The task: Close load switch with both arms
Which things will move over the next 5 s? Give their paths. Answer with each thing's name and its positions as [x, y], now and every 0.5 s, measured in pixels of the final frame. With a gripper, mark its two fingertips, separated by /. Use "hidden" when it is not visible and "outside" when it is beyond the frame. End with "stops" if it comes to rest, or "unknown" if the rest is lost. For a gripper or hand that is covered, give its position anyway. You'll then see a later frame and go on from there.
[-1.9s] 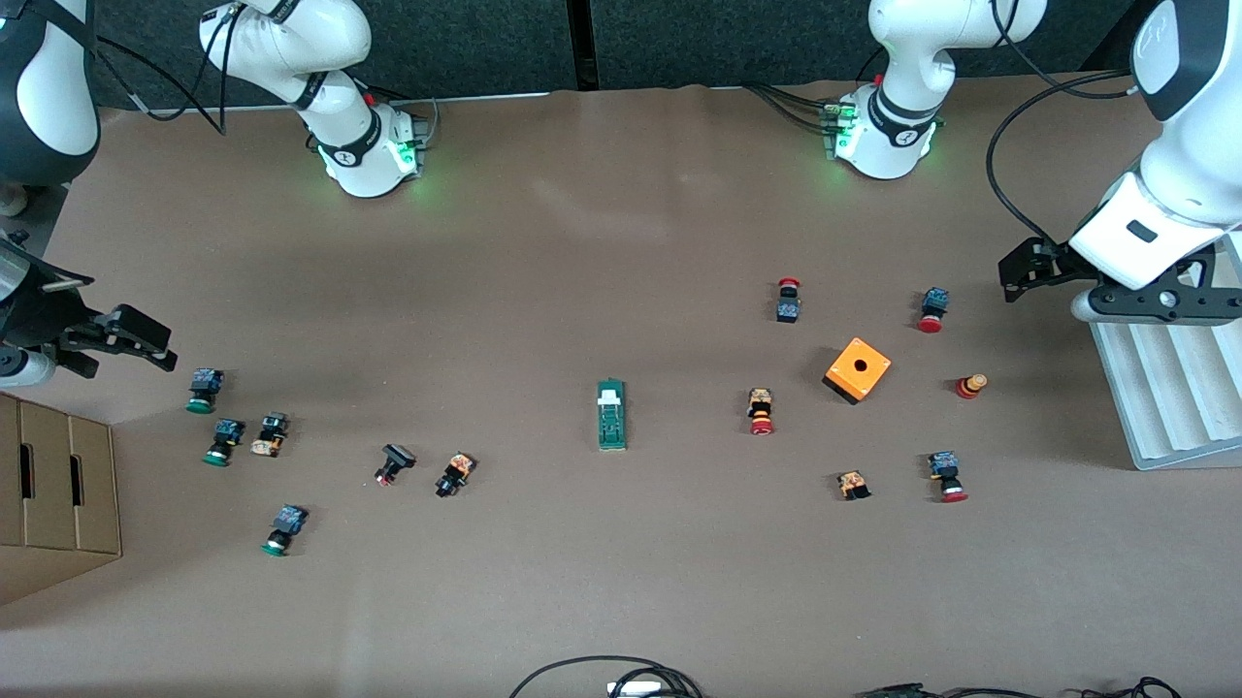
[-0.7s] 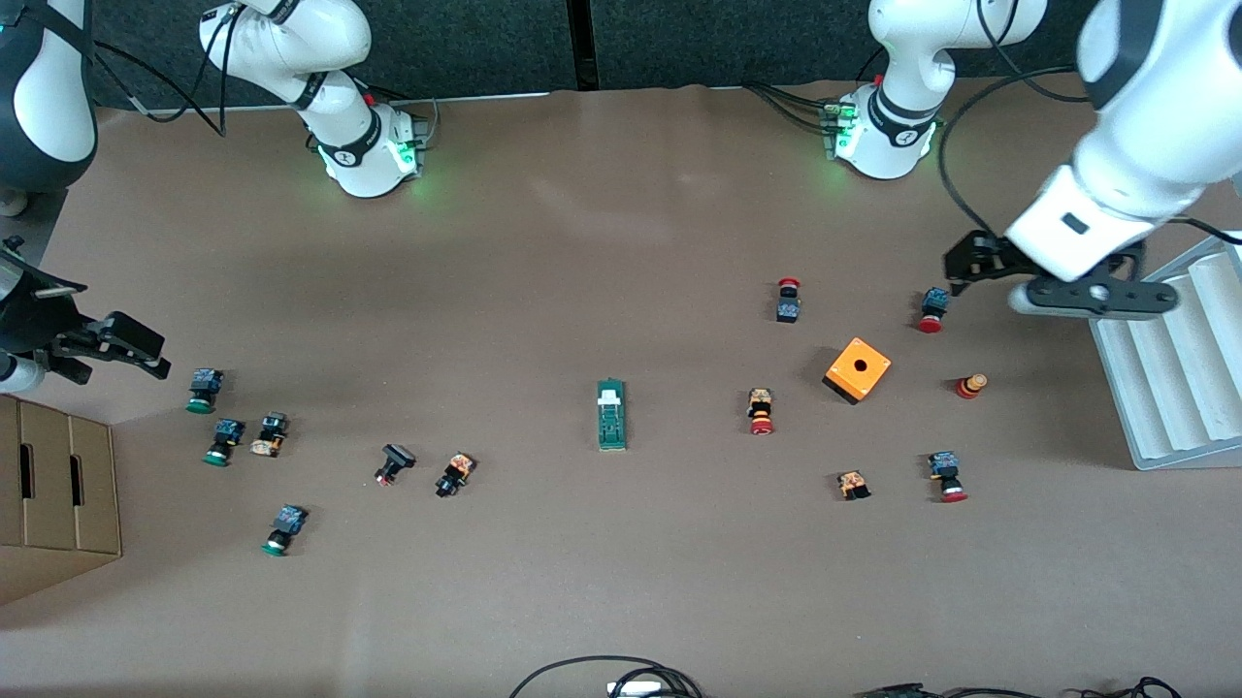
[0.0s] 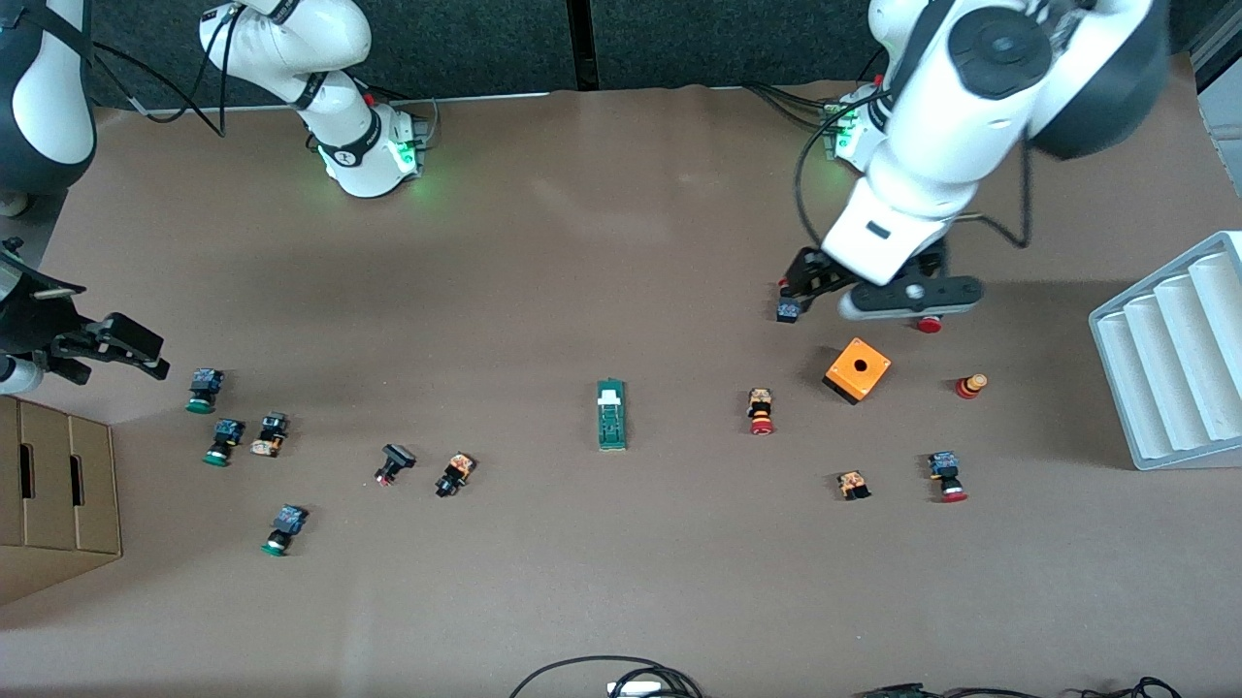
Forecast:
robot's left gripper: [806, 306]/[878, 302] [696, 326]/[762, 318] [628, 335]/[689, 321] [593, 354]/[650, 342] [576, 371]/[631, 363] [576, 372]/[627, 364] [586, 393]/[636, 387] [587, 403]/[635, 401] [586, 407]/[632, 404] [596, 413]/[631, 411] [597, 412]/[626, 410]
robot's right gripper: [91, 378]/[163, 374] [91, 379]/[163, 374] [91, 379]/[163, 375] [94, 380]/[167, 375] [92, 382]/[164, 377] [93, 383]/[166, 378] [95, 383]/[168, 378] [94, 384]/[166, 379] [103, 381]/[174, 376] [174, 385]/[239, 375] [293, 379]/[351, 387]

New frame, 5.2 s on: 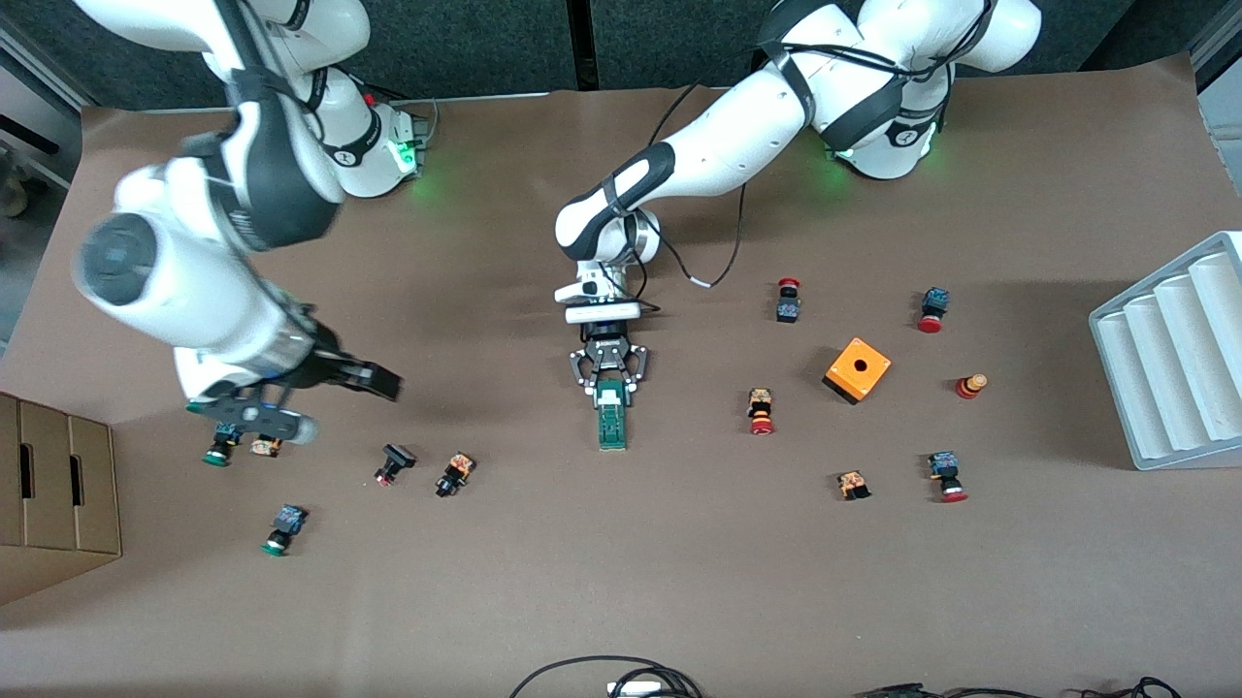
robot's right gripper: [338, 378]/[394, 394] [480, 382]/[524, 416] [579, 378]/[607, 419] [614, 376]/[630, 414] [614, 386]/[627, 420] [610, 387]/[622, 420] [609, 388]/[620, 418] [609, 389]/[619, 417] [608, 390]/[618, 417] [606, 398]/[614, 423] [606, 403]/[612, 423]

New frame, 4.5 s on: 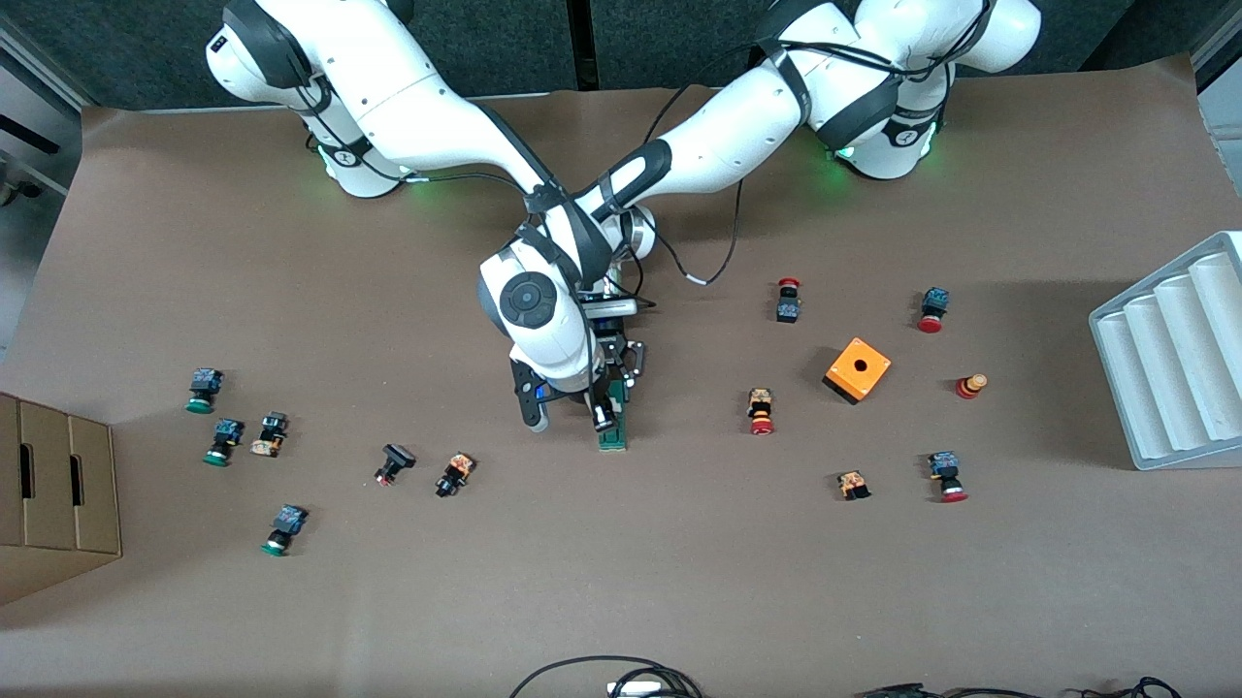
white load switch lever: [609, 405] [609, 407] [609, 409] [609, 412] [609, 416] [609, 419] [609, 424] [609, 430] [611, 439] stops
robot's right gripper: [605, 399]/[613, 423] [606, 403]/[612, 423] [616, 403]/[621, 419] [615, 404]/[620, 418] [614, 409]/[617, 419] [611, 412]/[614, 420] [614, 415]/[617, 424] [614, 422]/[616, 432] [614, 431]/[616, 442] stops

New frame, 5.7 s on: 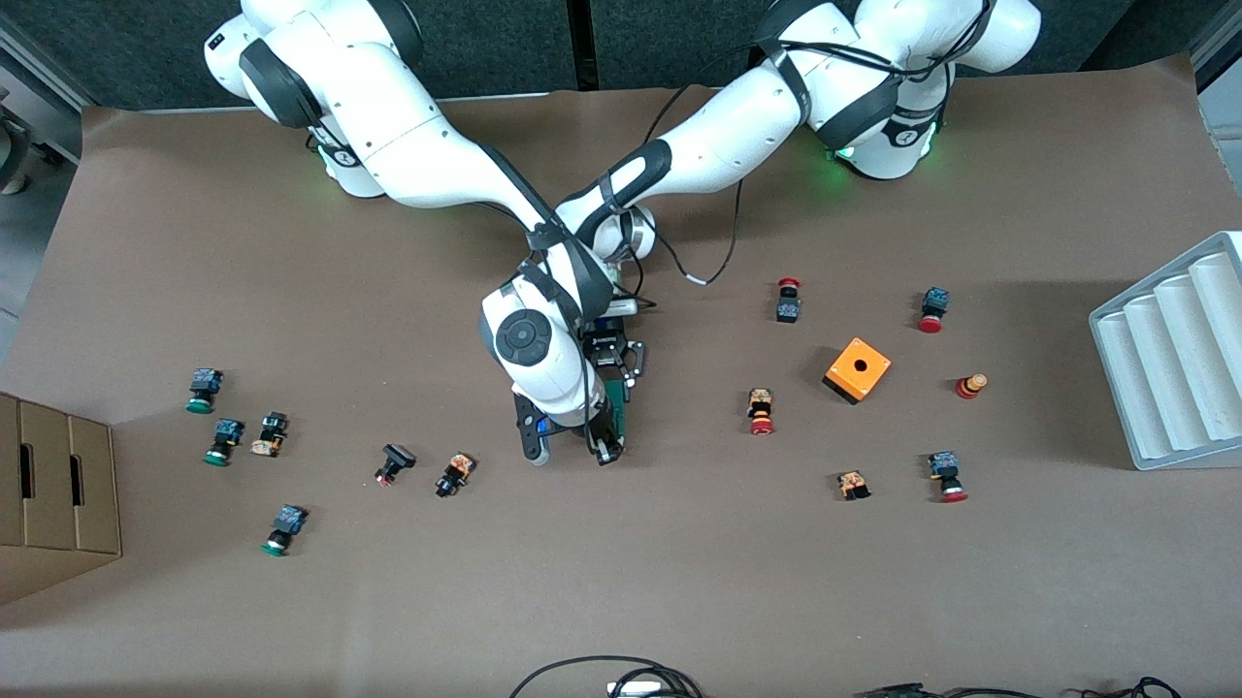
robot's left gripper: [594, 408]/[625, 405] [594, 408]/[625, 405] [594, 408]/[625, 405] [588, 405]/[630, 401] [586, 403]/[634, 398] [589, 400]/[637, 390] [587, 384]/[634, 373] [597, 379]/[642, 373] [604, 370]/[647, 374] [624, 368]/[672, 385] [669, 369]/[728, 396]
robot's right gripper: [614, 438]/[616, 449] [614, 439]/[617, 450] [601, 431]/[611, 471] [513, 413]/[545, 456] [326, 378]/[377, 397] [195, 349]/[258, 349] [160, 353]/[229, 352] [119, 355]/[188, 354] [124, 356]/[191, 357] [139, 357]/[205, 359] [139, 357]/[204, 360]

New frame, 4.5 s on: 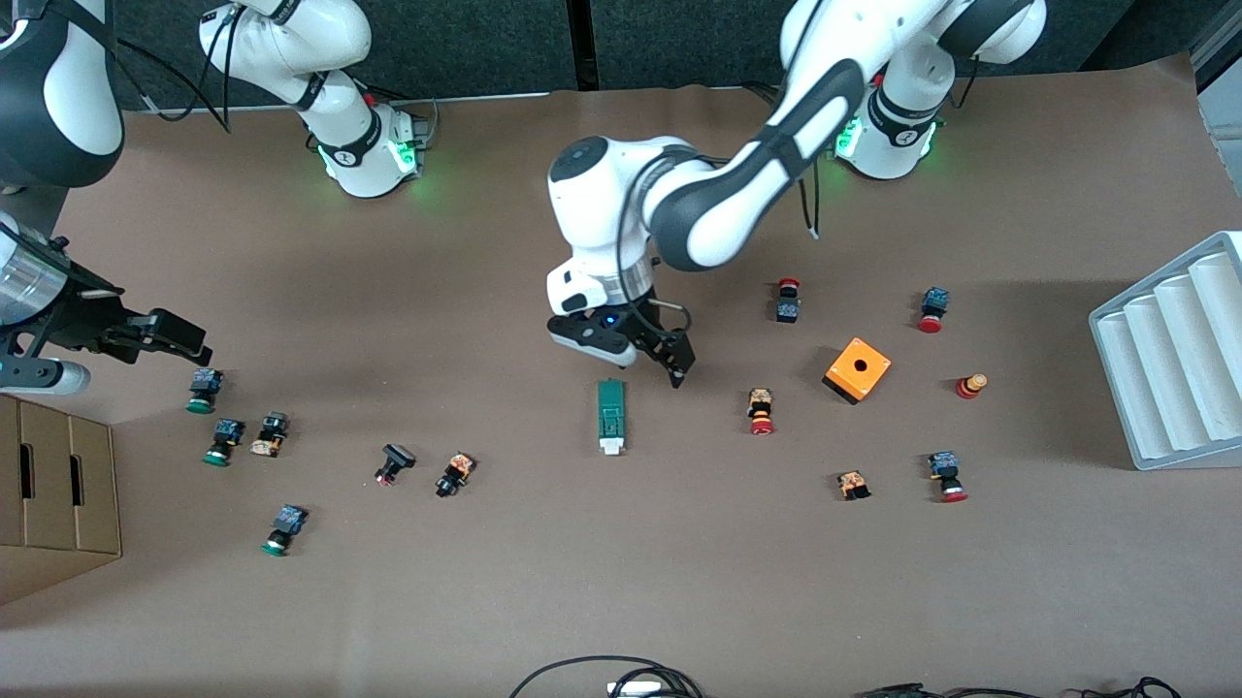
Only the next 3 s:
robot's left gripper: [625, 368]/[674, 385] [676, 370]/[736, 396] [804, 348]/[878, 370] [914, 339]/[995, 354] [1027, 328]/[1108, 343] [1025, 316]/[1105, 328] [1020, 312]/[1099, 319]

